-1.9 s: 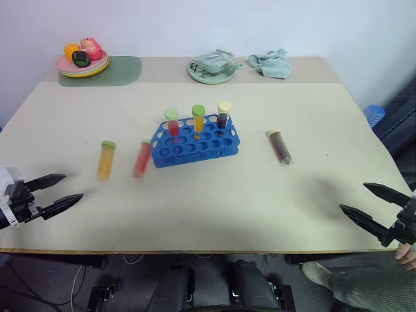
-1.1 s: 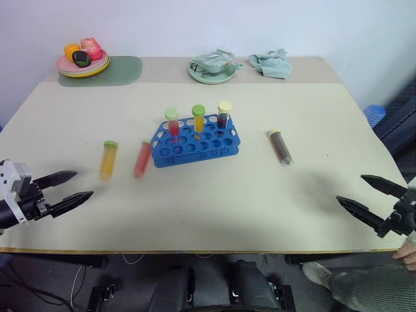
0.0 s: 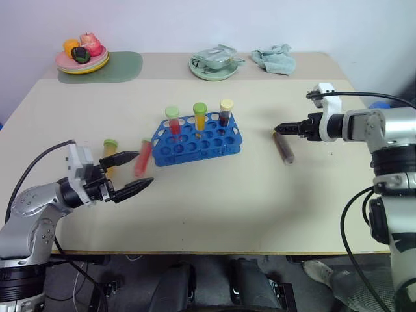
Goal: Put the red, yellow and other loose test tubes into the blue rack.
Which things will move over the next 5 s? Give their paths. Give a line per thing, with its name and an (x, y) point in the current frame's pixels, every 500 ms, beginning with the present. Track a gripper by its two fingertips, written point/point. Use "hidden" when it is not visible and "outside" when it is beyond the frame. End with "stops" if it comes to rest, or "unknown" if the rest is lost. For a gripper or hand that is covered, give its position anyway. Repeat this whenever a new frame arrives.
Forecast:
dark brown test tube with cream cap: (283, 146) (281, 145) (278, 141) (262, 123) (241, 105) (226, 108) (223, 116) (224, 120) stops
left gripper: (140, 153)/(154, 178) (156, 161)/(163, 191) (167, 164)/(170, 196) (161, 159)/(168, 189) (156, 154)/(166, 180) (139, 153)/(153, 176) (128, 149)/(144, 173) (126, 148)/(143, 171) (122, 143)/(140, 165) (123, 145)/(142, 166) (127, 148)/(145, 168)
right gripper: (274, 129)/(278, 132) (271, 136)/(270, 139) (265, 133)/(261, 136) (257, 113)/(248, 118) (243, 92)/(229, 99) (232, 93)/(217, 98) (230, 104)/(215, 107) (232, 108)/(216, 113) (240, 112)/(217, 120) (240, 112)/(218, 122) (236, 112)/(219, 122)

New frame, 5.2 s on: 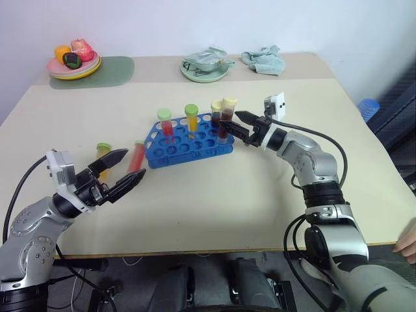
right gripper: (235, 112)/(219, 122) (231, 113)/(218, 125) (229, 119)/(218, 131) (224, 114)/(214, 129) (224, 113)/(213, 127) (223, 112)/(210, 123) (225, 113)/(212, 122) (225, 113)/(214, 121) (224, 113)/(214, 119) (223, 113)/(215, 118) (227, 117)/(219, 121)

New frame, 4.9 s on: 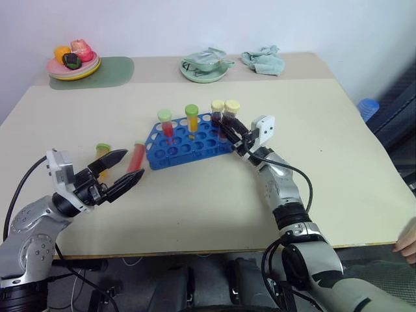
dark brown test tube with cream cap: (228, 121) (231, 122) (227, 123) (226, 130) (225, 135) (233, 135) (231, 134) (231, 134) (231, 134) (233, 134) (237, 135)
red test tube with pale green cap: (136, 160) (136, 160) (135, 161) (136, 160) (137, 160) (143, 157) (142, 157) (142, 157) (135, 155) (144, 139) (160, 121)
yellow test tube with green cap: (102, 162) (102, 162) (100, 163) (102, 163) (102, 162) (109, 159) (107, 159) (107, 159) (107, 159) (110, 159) (115, 157)
left gripper: (128, 150)/(144, 169) (130, 151)/(146, 172) (131, 151)/(146, 173) (126, 150)/(144, 169) (115, 150)/(138, 162) (120, 147)/(117, 153) (135, 151)/(132, 155) (151, 148)/(146, 151) (145, 152)/(141, 152) (147, 133)/(151, 135) (154, 113)/(170, 118)
right gripper: (226, 116)/(218, 121) (231, 118)/(222, 123) (228, 119)/(218, 124) (234, 123)/(220, 136) (245, 125)/(229, 144) (248, 143)/(241, 170) (248, 142)/(242, 170) (249, 139)/(242, 167) (252, 139)/(244, 167) (257, 138)/(248, 166) (266, 138)/(254, 164)

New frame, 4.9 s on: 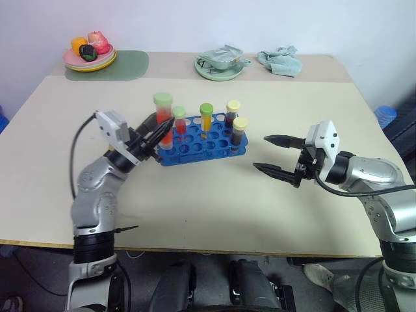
red test tube with pale green cap: (164, 121) (142, 124) (140, 133) (147, 144) (147, 148) (148, 148) (148, 148) (145, 148) (147, 148) stops
yellow test tube with green cap: (115, 157) (116, 157) (114, 158) (112, 158) (109, 158) (111, 157) (108, 158) (118, 136) (160, 122) (196, 122) (205, 129)
left gripper: (158, 112)/(175, 118) (136, 118)/(151, 119) (136, 128)/(148, 128) (139, 139)/(153, 137) (116, 133)/(125, 130) (105, 137)/(112, 140) (109, 144)/(114, 148) (119, 124)/(127, 127) (157, 110)/(170, 113) (192, 111)/(205, 115) (201, 118)/(214, 124)
right gripper: (264, 138)/(253, 164) (273, 137)/(260, 164) (275, 140)/(262, 167) (273, 140)/(260, 166) (261, 136)/(249, 162) (256, 138)/(244, 163) (260, 140)/(247, 165) (263, 139)/(250, 163) (273, 146)/(258, 171) (281, 151)/(263, 175) (286, 151)/(267, 175)

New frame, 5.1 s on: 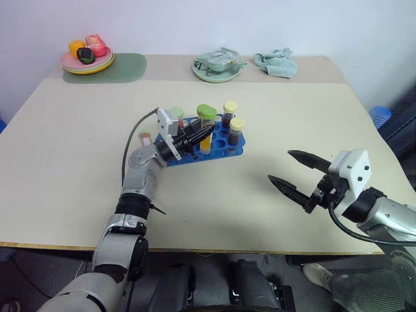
red test tube with pale green cap: (148, 149) (148, 149) (148, 149) (148, 149) (148, 150) (148, 150) (148, 150) (147, 150) (147, 149) (144, 148) (139, 147)
yellow test tube with green cap: (207, 131) (206, 129) (209, 129) (210, 128) (211, 133) (209, 140) stops
left gripper: (203, 119)/(216, 125) (203, 117)/(216, 123) (205, 118)/(219, 123) (207, 118)/(221, 123) (207, 120)/(221, 131) (205, 121)/(220, 139) (150, 84)/(157, 88) (135, 112)/(143, 116) (139, 135)/(151, 136) (140, 137)/(151, 136) (135, 134)/(145, 133)
right gripper: (287, 151)/(268, 175) (288, 147)/(267, 171) (288, 148)/(267, 172) (288, 144)/(266, 167) (288, 142)/(266, 166) (287, 142)/(265, 166) (280, 140)/(262, 165) (275, 141)/(259, 166) (274, 144)/(260, 168) (273, 144)/(258, 169) (270, 144)/(256, 170)

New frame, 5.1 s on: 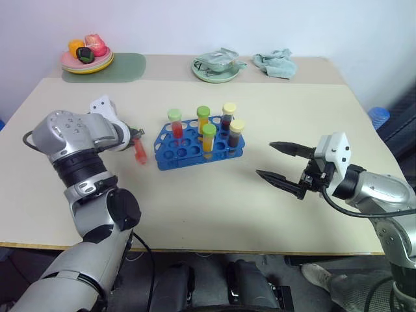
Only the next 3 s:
red test tube with pale green cap: (138, 146) (146, 105) (162, 102) (176, 122) (181, 131) (182, 136) (183, 142)
left gripper: (135, 133)/(144, 133) (138, 88)/(154, 90) (153, 87)/(170, 90) (168, 107)/(183, 111) (176, 116)/(189, 122) (177, 123)/(190, 129) (179, 127)/(193, 138)
right gripper: (269, 144)/(255, 170) (260, 145)/(250, 174) (269, 152)/(255, 177) (279, 160)/(261, 182) (286, 163)/(265, 184) stops

